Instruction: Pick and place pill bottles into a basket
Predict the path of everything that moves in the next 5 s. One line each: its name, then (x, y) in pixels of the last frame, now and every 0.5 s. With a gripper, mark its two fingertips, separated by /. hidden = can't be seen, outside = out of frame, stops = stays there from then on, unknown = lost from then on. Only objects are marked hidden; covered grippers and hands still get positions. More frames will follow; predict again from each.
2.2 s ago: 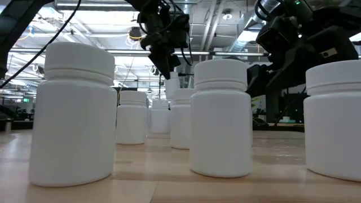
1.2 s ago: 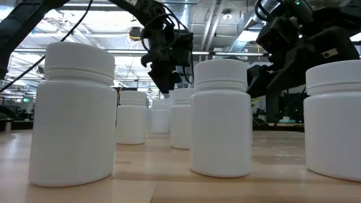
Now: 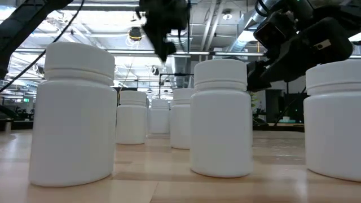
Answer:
white pill bottle: (237, 118) (237, 118) (237, 118) (237, 118) hidden hidden hidden hidden (191, 76) (185, 89) (186, 97)
robot's left gripper: (163, 61)/(157, 51) outside (125, 21)/(114, 5) (121, 55)/(110, 43) (120, 47)/(107, 34) (120, 47)/(107, 33) (120, 47)/(107, 34) (120, 48)/(106, 35) (119, 50)/(105, 37) stops
robot's right gripper: (260, 81)/(241, 89) (252, 68)/(235, 77) (251, 56)/(234, 69) (246, 74)/(234, 85) (250, 94)/(237, 100) (222, 110)/(211, 112) (214, 104)/(207, 106) (208, 74)/(202, 78) (189, 45)/(188, 48) (182, 83)/(181, 85) (185, 81)/(184, 83)

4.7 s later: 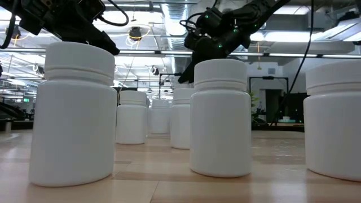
robot's left gripper: (118, 51)/(104, 38) (118, 51)/(104, 38) (118, 51)/(104, 38) (118, 51)/(104, 38) (118, 51)/(104, 38) (118, 51)/(104, 38) (113, 54)/(92, 41) (133, 68)/(111, 63) (140, 88)/(120, 86) (142, 89)/(118, 85) (141, 91)/(118, 87)
robot's right gripper: (181, 87)/(180, 89) (186, 80)/(186, 82) (187, 100)/(186, 101) (190, 108)/(189, 111) (187, 102)/(186, 104) (210, 62)/(207, 70) (245, 44)/(241, 56) (257, 70)/(255, 78) stops

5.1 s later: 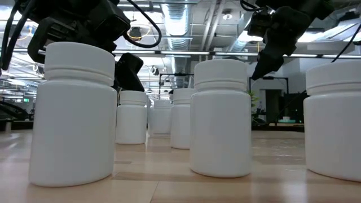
white pill bottle: (131, 117) (131, 117) (131, 117) (132, 113) (133, 103) (143, 89) (160, 74) (176, 59) hidden hidden hidden
robot's left gripper: (141, 91)/(118, 87) (142, 91)/(118, 86) (146, 105)/(120, 102) (145, 105)/(122, 102) (141, 94)/(125, 90) (155, 62)/(144, 57) (182, 30)/(179, 27) (178, 50)/(176, 47) (182, 82)/(180, 81) (184, 94)/(182, 93) (185, 95)/(182, 94)
robot's right gripper: (256, 70)/(253, 79) (256, 70)/(253, 79) (255, 69)/(252, 78) (256, 70)/(252, 78) (256, 69)/(252, 78) (251, 66)/(248, 75) (248, 64)/(246, 74) (239, 56)/(238, 67) (236, 88)/(235, 95) (231, 115)/(231, 118) (231, 113)/(231, 117)

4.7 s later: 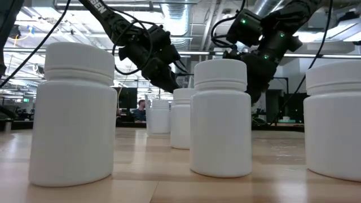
robot's left gripper: (184, 96)/(182, 95) (185, 95)/(182, 94) (185, 95)/(182, 94) (189, 56)/(185, 52) outside (130, 20)/(123, 6) (122, 31)/(114, 17) stops
robot's right gripper: (231, 113)/(231, 117) (231, 113)/(231, 117) (231, 113)/(231, 117) (231, 113)/(231, 117) (234, 101)/(230, 112) (217, 73)/(209, 88) (212, 78)/(203, 84) (199, 92)/(189, 96) (202, 95)/(189, 100) (196, 89)/(184, 94) (194, 94)/(183, 99)

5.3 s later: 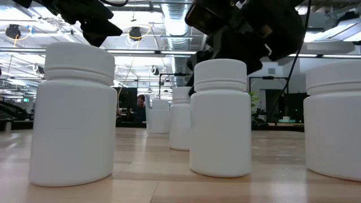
white pill bottle: (187, 118) (183, 105) (177, 76) (177, 53) (185, 56) (190, 69) (190, 83) hidden hidden hidden hidden
robot's right gripper: (194, 96)/(183, 100) (184, 89)/(176, 93) (178, 63)/(173, 67) (173, 32)/(170, 36) (185, 49)/(184, 52) (188, 60)/(187, 63) (188, 74)/(187, 77) (186, 74)/(184, 77) (186, 77)/(184, 80) (187, 103)/(185, 106) (191, 104)/(189, 107)

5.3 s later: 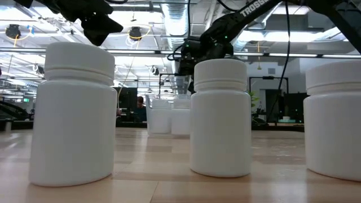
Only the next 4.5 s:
robot's left gripper: (122, 28)/(113, 13) (122, 28)/(113, 13) (122, 28)/(113, 13) (125, 23)/(114, 10) (129, 38)/(116, 24) (117, 42)/(97, 25) (118, 37)/(99, 19) (121, 37)/(103, 19) (121, 38)/(105, 20) (123, 39)/(109, 22)
robot's right gripper: (191, 104)/(189, 108) (190, 91)/(188, 96) (205, 60)/(204, 67) (238, 15)/(236, 23) (261, 14)/(258, 23) (267, 50)/(260, 60) (296, 44)/(283, 58) (353, 54)/(335, 72) (346, 48)/(319, 73) (346, 34)/(319, 53)

